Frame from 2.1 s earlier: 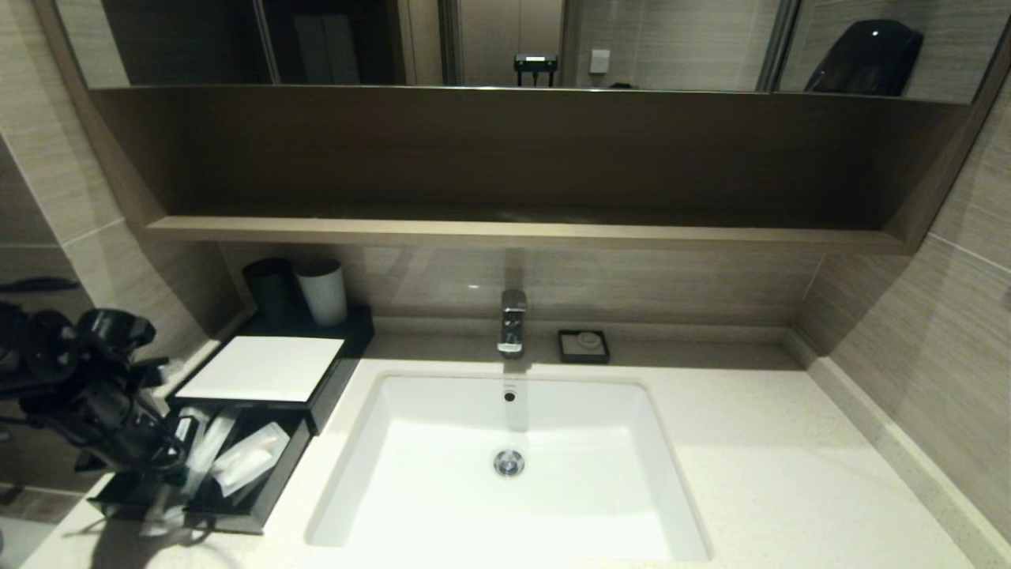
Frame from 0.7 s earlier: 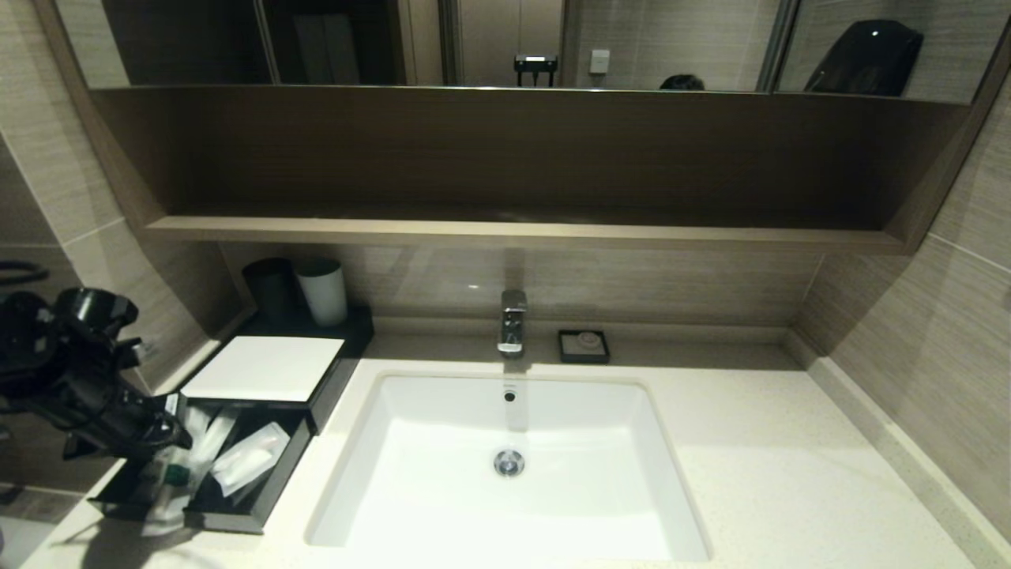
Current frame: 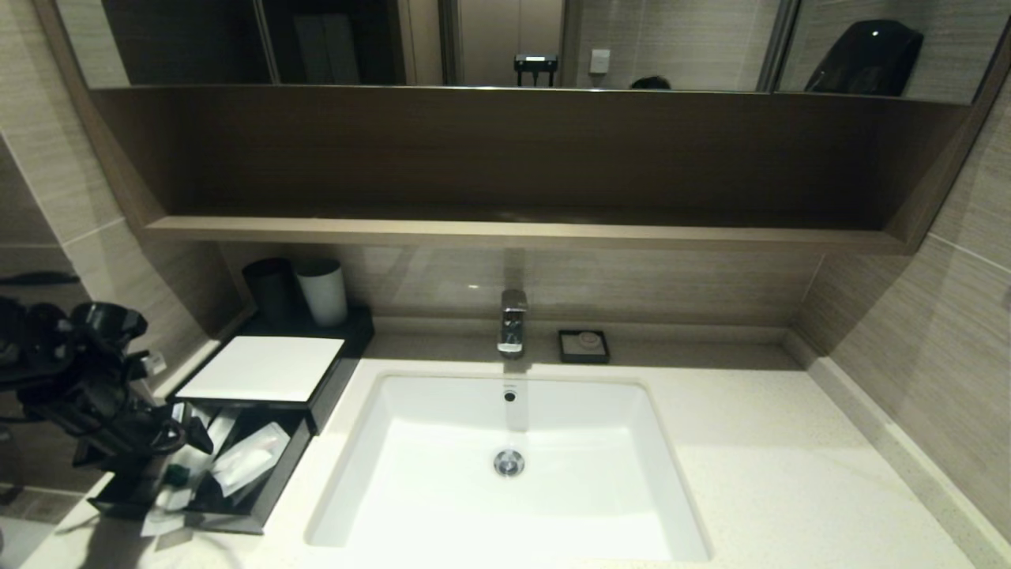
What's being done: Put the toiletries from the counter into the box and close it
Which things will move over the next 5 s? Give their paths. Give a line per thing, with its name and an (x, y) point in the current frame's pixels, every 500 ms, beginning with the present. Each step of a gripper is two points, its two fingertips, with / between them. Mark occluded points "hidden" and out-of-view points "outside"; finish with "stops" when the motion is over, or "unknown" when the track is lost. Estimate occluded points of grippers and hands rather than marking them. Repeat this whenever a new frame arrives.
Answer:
robot's left gripper: (137, 474)/(211, 455) (138, 481)/(219, 458) (165, 474)/(195, 466) (178, 466)/(182, 465) (180, 467)/(184, 466) (172, 465)/(176, 465) (165, 460)/(169, 460) (161, 458)/(165, 458) (167, 460)/(170, 460) (174, 452)/(177, 452) (184, 445)/(187, 446)

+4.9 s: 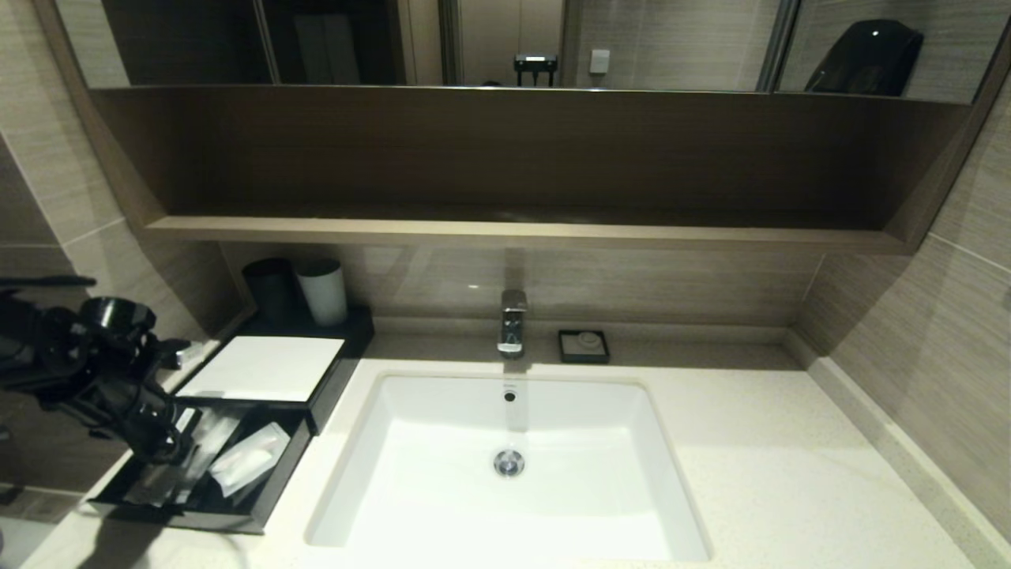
robot's left gripper: (183, 447)/(186, 447) (187, 446)/(190, 446) (170, 440)/(208, 446) (151, 416)/(213, 424) (159, 389)/(221, 394) (227, 380)/(229, 380) (300, 384)/(301, 384) (365, 425)/(367, 426) (389, 433)/(390, 434) (396, 463)/(397, 465) (374, 499)/(375, 502)

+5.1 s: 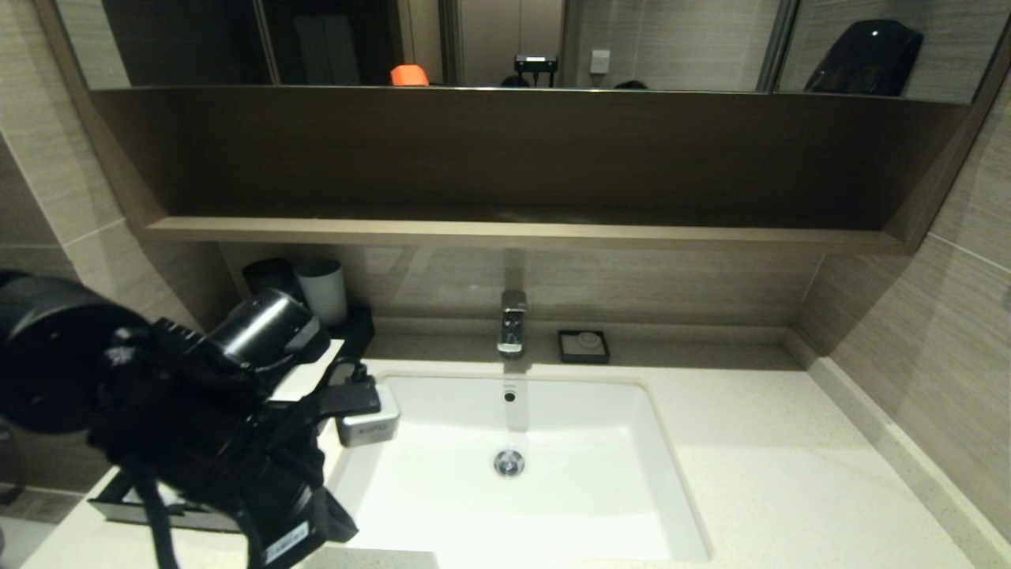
robot's left gripper: (349, 529)/(349, 531) (299, 550)/(300, 553) (347, 536)/(348, 538) (395, 543)/(397, 545) (413, 553)/(415, 555) outside outside (376, 560)/outside (381, 554)/outside stops

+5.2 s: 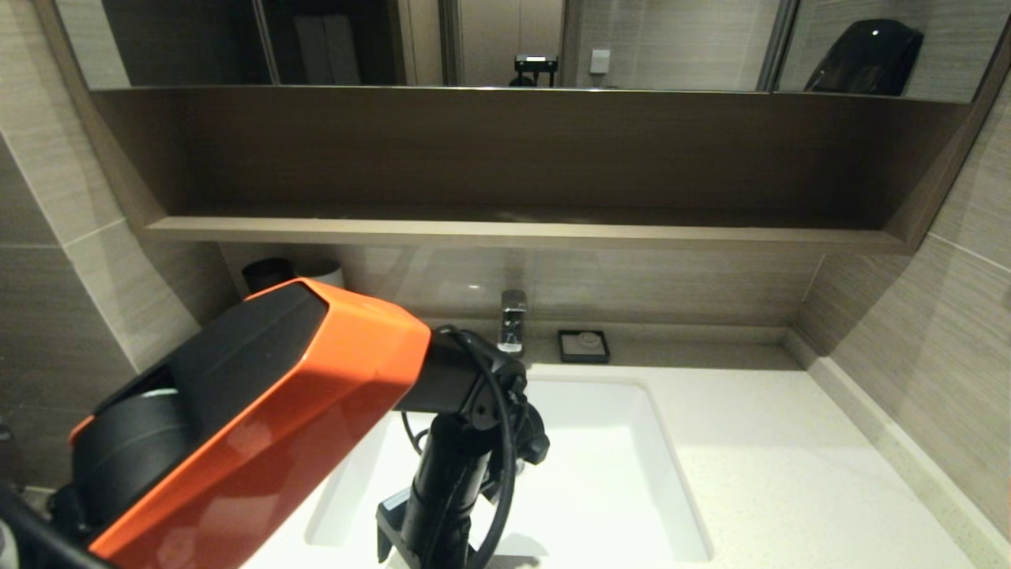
small white toiletry packet: hidden hidden hidden hidden hidden hidden (406, 537) (350, 468) (295, 433) (258, 425) (226, 430)
robot's left gripper: (383, 552)/outside (382, 555)/outside (386, 556)/outside (393, 565)/outside outside outside (406, 519)/(408, 520) (352, 459)/(354, 459) (291, 427)/(293, 427) (257, 417)/(260, 417) (220, 426)/(223, 426)

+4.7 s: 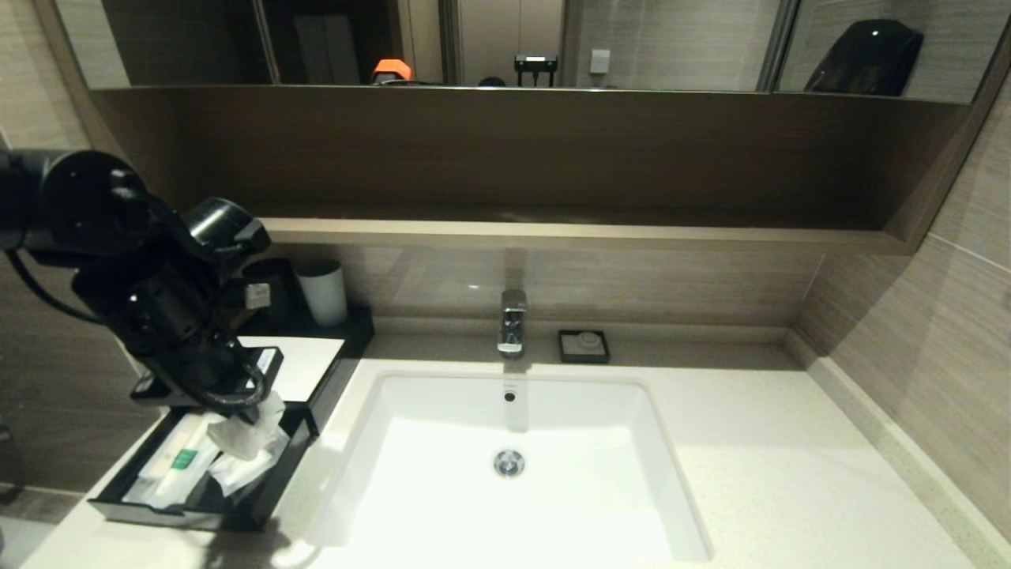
small white toiletry packet: (246, 425) (215, 433) (215, 435) (218, 436) (224, 446) (233, 453) (239, 456) (242, 457) (244, 456) stops
robot's left gripper: (246, 421)/(248, 421) (214, 429)/(216, 429) (211, 432)/(214, 432) (216, 431)/(219, 431) (219, 442)/(221, 442) (230, 446)/(232, 446) (237, 449)/(239, 448) (240, 447)/(242, 447) (235, 450)/(249, 448) (208, 448)/(265, 436) (184, 432)/(259, 414)

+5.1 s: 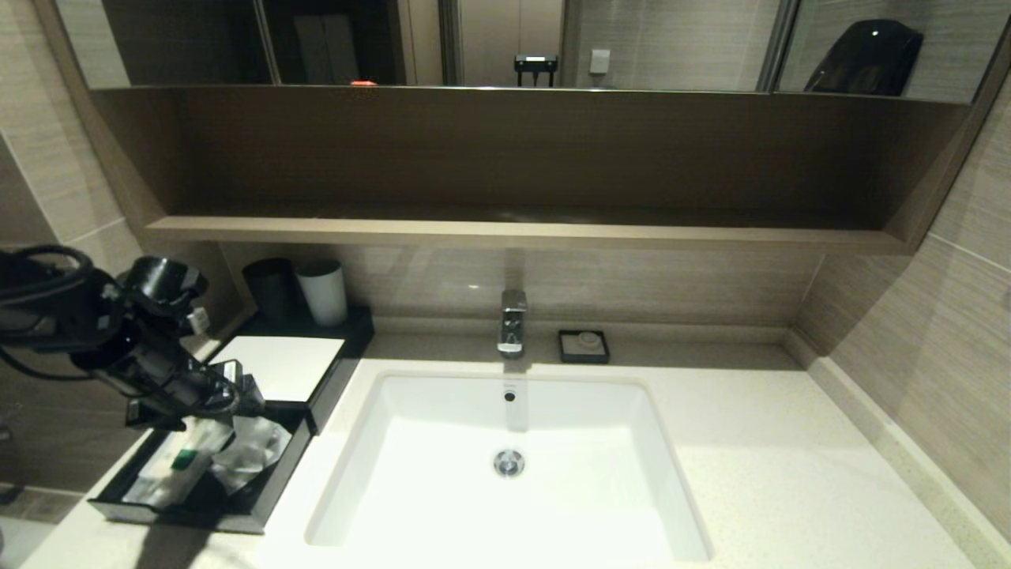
robot's left gripper: (181, 428)/(259, 409) (214, 414)/(255, 403) (245, 410)/(247, 410) (248, 420)/(250, 419) (249, 429)/(251, 429) (247, 433)/(248, 433) (242, 436)/(244, 436) (239, 439)/(241, 439) (245, 440)/(247, 439) (252, 429)/(253, 429) (243, 420)/(245, 420)

